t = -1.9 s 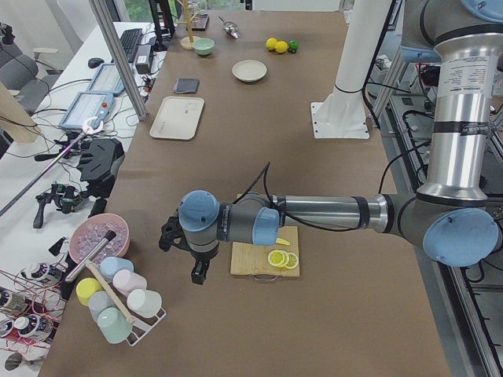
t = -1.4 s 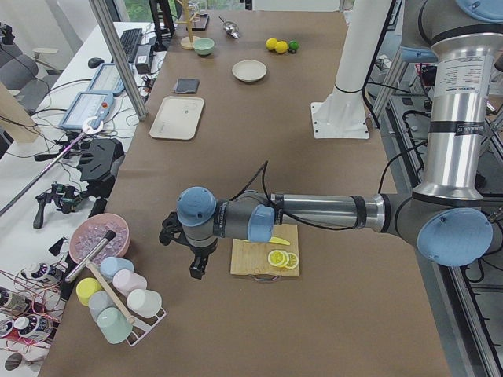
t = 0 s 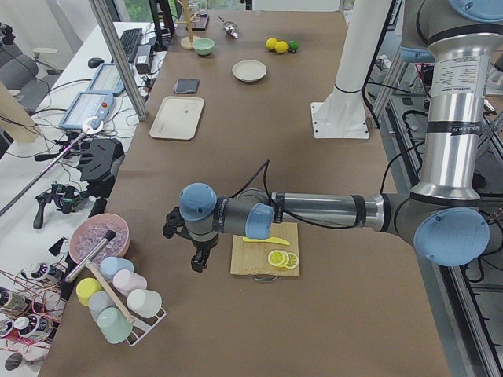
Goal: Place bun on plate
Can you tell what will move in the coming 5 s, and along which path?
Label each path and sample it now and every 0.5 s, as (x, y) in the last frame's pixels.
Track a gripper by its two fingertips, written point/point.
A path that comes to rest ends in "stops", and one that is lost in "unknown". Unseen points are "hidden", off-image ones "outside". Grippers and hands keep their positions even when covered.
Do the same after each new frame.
round cream plate: (249, 71) (249, 71) (249, 71) (249, 71) (249, 71) (249, 71) (249, 71) (249, 71) (246, 76) (241, 84) (244, 98)
robot's left gripper: (203, 266)/(215, 240) (204, 262)/(216, 236) (205, 260)/(215, 234) (206, 249)/(216, 224) (210, 247)/(220, 222) (212, 249)/(220, 224) (212, 249)/(221, 224) (212, 248)/(221, 223) (212, 247)/(219, 222) (211, 243)/(218, 218) (220, 221)/(221, 199)
robot's right gripper: (248, 10)/(243, 4) (248, 10)/(243, 4) (249, 12)/(244, 6) (249, 14)/(244, 9) (248, 30)/(245, 26) (247, 50)/(245, 46) (248, 60)/(246, 55) (248, 64)/(246, 61) (247, 64)/(247, 64) (241, 71)/(241, 71) (247, 91)/(247, 91)

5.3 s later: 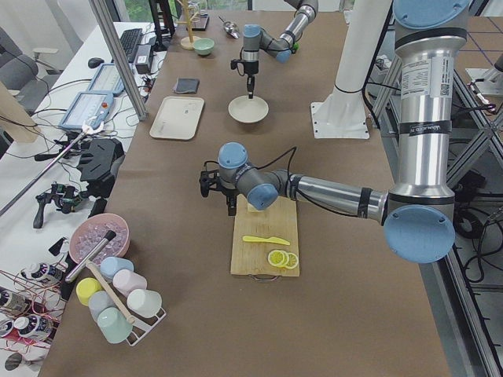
small pale bun: (254, 207) (254, 207) (253, 205) (252, 202) (248, 191) (236, 145) (245, 127) (251, 117) (253, 117) (254, 117) hidden
robot's left gripper: (231, 213)/(230, 192) (249, 215)/(247, 196) (255, 215)/(254, 197) (255, 211)/(254, 203) (248, 193)/(248, 190) (237, 147)/(236, 144) (246, 123)/(245, 120) (252, 118)/(252, 115) (255, 119)/(254, 114) stops
robot's right gripper: (251, 99)/(251, 99) (253, 102)/(253, 102) (253, 103)/(254, 101) (252, 101)/(254, 97) (247, 93)/(249, 89) (240, 77)/(242, 74) (238, 66)/(240, 62) (240, 53)/(240, 48) (242, 49)/(241, 44) stops

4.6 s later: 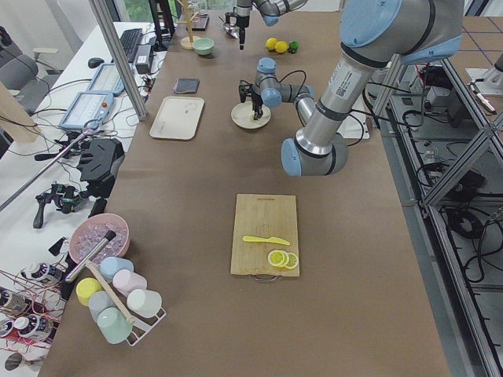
robot's left gripper: (255, 120)/(254, 113) (254, 120)/(252, 109) (242, 126)/(242, 113) (222, 167)/(228, 151) (196, 243)/(209, 220) (204, 281)/(217, 255) (204, 280)/(217, 253) (199, 266)/(210, 239) (210, 257)/(216, 229) (214, 259)/(218, 231) (214, 258)/(218, 230)
robot's right gripper: (242, 50)/(241, 44) (241, 48)/(241, 43) (241, 40)/(240, 35) (242, 24)/(240, 18) (244, 18)/(241, 11) (244, 16)/(241, 9) (245, 15)/(242, 9) stops

